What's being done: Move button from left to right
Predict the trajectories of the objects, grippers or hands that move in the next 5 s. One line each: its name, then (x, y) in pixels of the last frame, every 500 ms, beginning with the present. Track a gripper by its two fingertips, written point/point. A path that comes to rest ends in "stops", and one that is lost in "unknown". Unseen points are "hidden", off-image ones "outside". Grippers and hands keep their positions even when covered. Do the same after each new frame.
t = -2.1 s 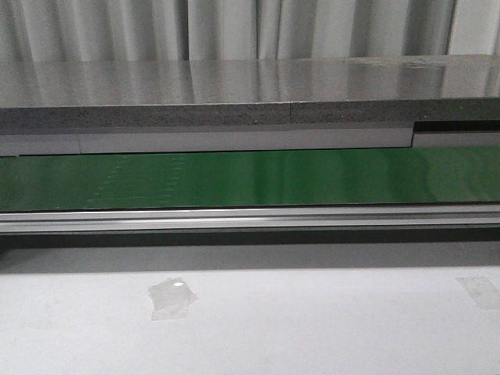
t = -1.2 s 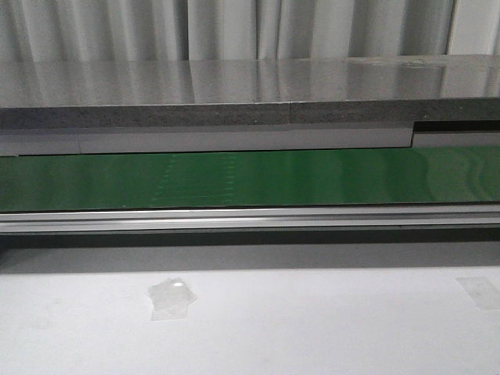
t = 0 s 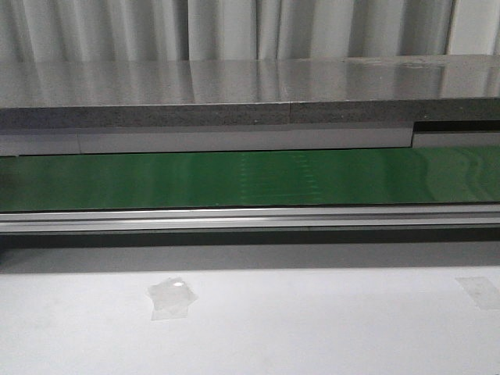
black push button with yellow cap: hidden (10, 164) (21, 168) (52, 169) (87, 168) (123, 168) (159, 167) (196, 167) (232, 166) (267, 165) (304, 165)

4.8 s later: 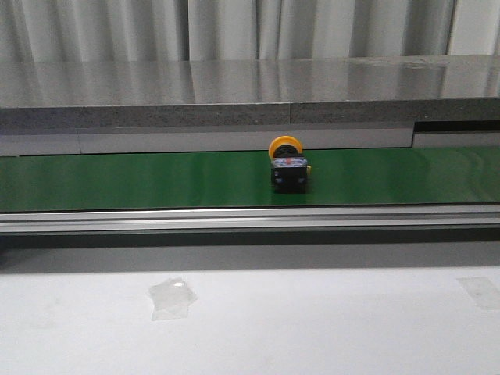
black push button with yellow cap: (288, 165) (326, 164) (364, 163) (402, 162) (426, 162) (439, 125) (457, 73) hidden hidden hidden hidden
robot's right gripper: outside outside (452, 89)/outside (419, 123)/(469, 130) (412, 168)/(461, 174) (412, 137)/(447, 141) outside outside outside outside outside

